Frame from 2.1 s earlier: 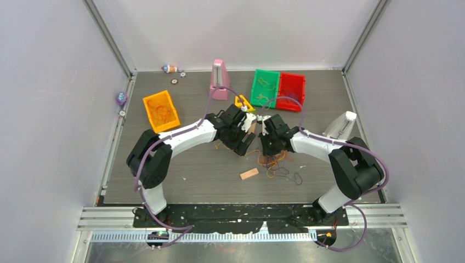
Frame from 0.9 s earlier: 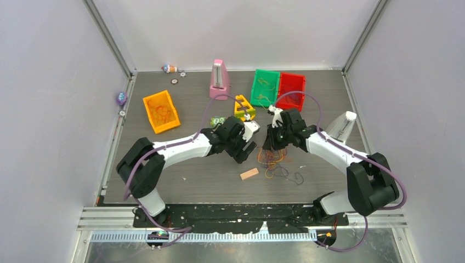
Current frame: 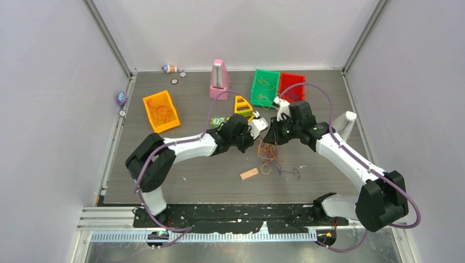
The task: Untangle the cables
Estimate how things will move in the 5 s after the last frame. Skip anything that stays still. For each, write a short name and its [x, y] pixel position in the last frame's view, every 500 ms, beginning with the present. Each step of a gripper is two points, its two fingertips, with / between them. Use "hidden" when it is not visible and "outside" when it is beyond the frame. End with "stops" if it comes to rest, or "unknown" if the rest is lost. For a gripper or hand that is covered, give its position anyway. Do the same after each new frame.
yellow cable: [267, 153] [244, 142] [235, 139] [233, 138] [233, 139] [222, 135] [209, 132] [206, 130] stops
purple and orange cable tangle: [272, 157] [270, 153] [267, 149] [266, 149] [265, 150] [268, 156] [284, 158] [291, 157] stops
robot's left gripper: [253, 143]/[253, 144] [234, 132]/[234, 132] [215, 129]/[216, 129] [219, 130]/[219, 130] [220, 129]/[221, 129] [213, 127]/[213, 127] [199, 125]/[200, 125] [198, 128]/[199, 128] [185, 139]/[205, 136] [178, 136]/[200, 134] [190, 136]/[211, 134]
robot's right gripper: [265, 141]/[265, 140] [277, 145]/[278, 145] [297, 141]/[298, 141] [264, 148]/[280, 144] [241, 140]/[255, 132] [246, 146]/[255, 142] [276, 148]/[286, 148] [272, 142]/[291, 142] [269, 142]/[287, 141] [265, 141]/[282, 139] [262, 141]/[279, 138]

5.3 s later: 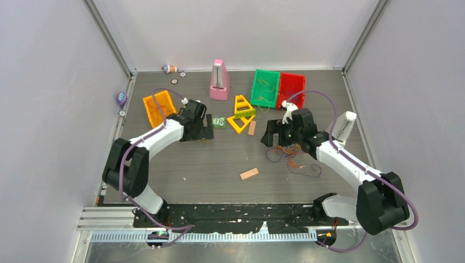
yellow cable: [205, 134] [205, 136] [203, 137] [214, 128] [242, 106] [260, 96] [264, 99] [262, 104] [262, 108] [264, 111] [264, 102]
robot's left gripper: [190, 139]/[210, 137] [194, 136]/[210, 134] [203, 135]/[204, 135] [214, 129]/[214, 129] [242, 100]/[242, 100] [270, 91]/[270, 91] [262, 84]/[271, 78] [247, 86]/[263, 81] [209, 118]/[227, 117] [194, 137]/[213, 137] [191, 142]/[209, 141]
robot's right gripper: [261, 141]/[279, 138] [261, 140]/[278, 137] [262, 138]/[279, 135] [264, 137]/[282, 134] [274, 130]/[294, 130] [279, 127]/[300, 128] [281, 125]/[301, 126] [274, 127]/[293, 128] [259, 112]/[277, 116] [254, 105]/[271, 111] [261, 104]/[264, 105]

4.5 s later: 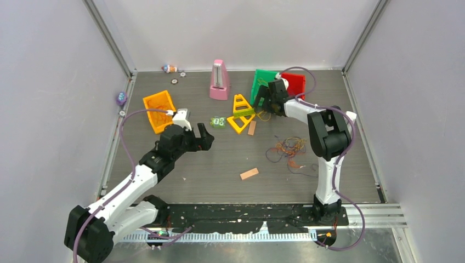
yellow cable: [264, 111] [264, 102] [264, 92] [264, 87] [264, 85] [264, 91] [265, 97] [269, 89] [270, 91] [272, 93] [273, 95]
green bin: [265, 89] [265, 87] [265, 84] [265, 84] [267, 86] [270, 92] [270, 101] stops
robot's left gripper: [194, 137]/[213, 137] [191, 142]/[209, 142] [193, 144]/[211, 143] [195, 145]/[212, 145] stops
robot's right gripper: [254, 105]/[271, 111] [261, 104]/[264, 105] [267, 89]/[268, 90] [266, 70]/[266, 71] [269, 86]/[270, 87] [275, 99]/[275, 99] [276, 102]/[276, 102] [281, 87]/[281, 87] [285, 93]/[286, 93] [285, 100]/[286, 100] [275, 92]/[276, 92]

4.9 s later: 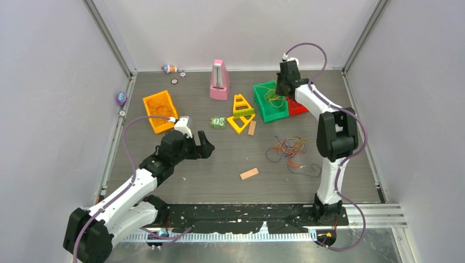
yellow cable: [273, 94] [271, 96] [268, 97] [262, 99] stops
purple and orange cable tangle: [291, 153] [291, 153] [291, 153] [291, 153] [291, 153] [291, 153] [291, 155] [285, 155] [279, 156] [274, 156] [274, 156]
robot's left gripper: [196, 146]/[213, 146] [196, 147]/[213, 147] [196, 147]/[213, 147] [194, 147]/[212, 148] [194, 146]/[212, 147] [198, 146]/[216, 148] [207, 148]/[223, 154] [212, 146]/[227, 154] [215, 148]/[229, 156] [230, 142]/[243, 151] [247, 138]/[260, 148]
robot's right gripper: [279, 92]/[280, 92] [267, 95]/[268, 95] [261, 97]/[262, 97] [252, 92]/[262, 92] [257, 83]/[273, 83] [271, 122]/[287, 122] [287, 146]/[307, 150] [271, 159]/[290, 160] [263, 155]/[281, 155] [285, 154]/[299, 156] [282, 156]/[295, 158]

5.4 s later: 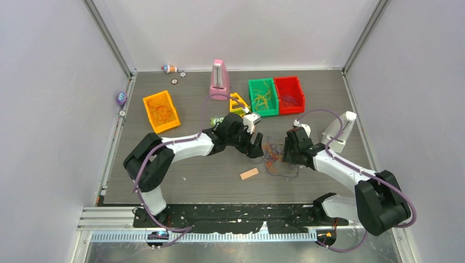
purple and orange cable tangle: [275, 156] [278, 155] [276, 154] [273, 150] [274, 148] [270, 150] stops
robot's left gripper: [252, 145]/[263, 154] [252, 152]/[262, 159] [260, 155]/[260, 155] [236, 141]/[237, 141] [211, 134]/[211, 134] [218, 134]/[220, 135] [231, 129]/[245, 136] [245, 138]/[255, 145] [250, 137]/[258, 143] [258, 142]/[258, 142] [244, 139]/[244, 139]
robot's right gripper: [285, 158]/[294, 159] [288, 153]/[289, 153] [294, 152]/[294, 152] [326, 140]/[327, 140] [333, 142]/[335, 142] [278, 148]/[299, 147] [266, 147]/[284, 144] [270, 147]/[282, 146] [271, 147]/[281, 147] [271, 147]/[281, 147] [279, 145]/[291, 147]

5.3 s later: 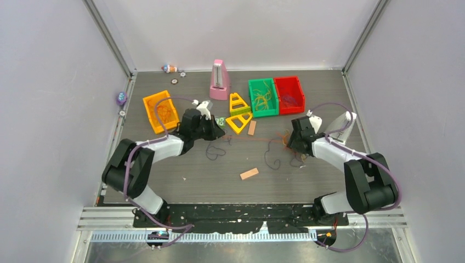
purple and orange cable tangle: [267, 150] [263, 149] [263, 150] [263, 151] [263, 151] [276, 153] [282, 152] [278, 146] [275, 142] stops
robot's left gripper: [224, 132]/[224, 132] [218, 131]/[227, 132] [214, 132]/[225, 134] [223, 139]/[233, 142] [232, 145]/[233, 145] [218, 141]/[218, 141] [231, 138]/[241, 145] [249, 135]/[257, 149] [258, 137]/[263, 150] [263, 137]/[267, 148] [261, 138]/[261, 138]
robot's right gripper: [293, 145]/[304, 150] [280, 142]/[299, 145] [256, 141]/[271, 136] [261, 144]/[266, 143] [263, 143]/[264, 143] [297, 137]/[298, 137] [291, 136]/[291, 136] [284, 120]/[284, 120] [281, 116]/[282, 117] [279, 116]/[280, 116] [284, 114]/[285, 114]

